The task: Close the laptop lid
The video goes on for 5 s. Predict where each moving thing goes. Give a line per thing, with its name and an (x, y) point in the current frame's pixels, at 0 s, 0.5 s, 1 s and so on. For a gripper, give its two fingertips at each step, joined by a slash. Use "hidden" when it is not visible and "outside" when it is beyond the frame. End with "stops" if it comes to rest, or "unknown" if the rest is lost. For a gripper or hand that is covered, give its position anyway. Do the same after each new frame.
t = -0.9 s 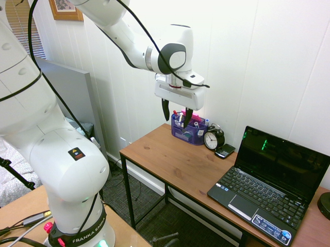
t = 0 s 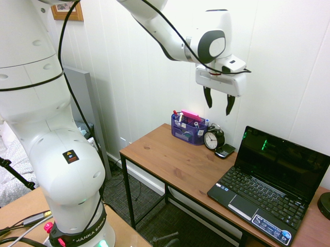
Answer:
black laptop: (270, 185) (270, 185) (270, 185) (270, 185) (270, 185) (270, 185) (270, 185) (269, 186) (266, 192) (261, 201) (260, 204)
gripper: (228, 113)/(212, 106) (268, 114)/(251, 106) (284, 123)/(267, 115) (293, 135)/(275, 126) (297, 147)/(279, 137) (292, 147)/(281, 141) (290, 146)/(286, 144) (284, 147)/(284, 147) (278, 161)/(278, 161) (273, 175)/(273, 175) (268, 190)/(268, 190)

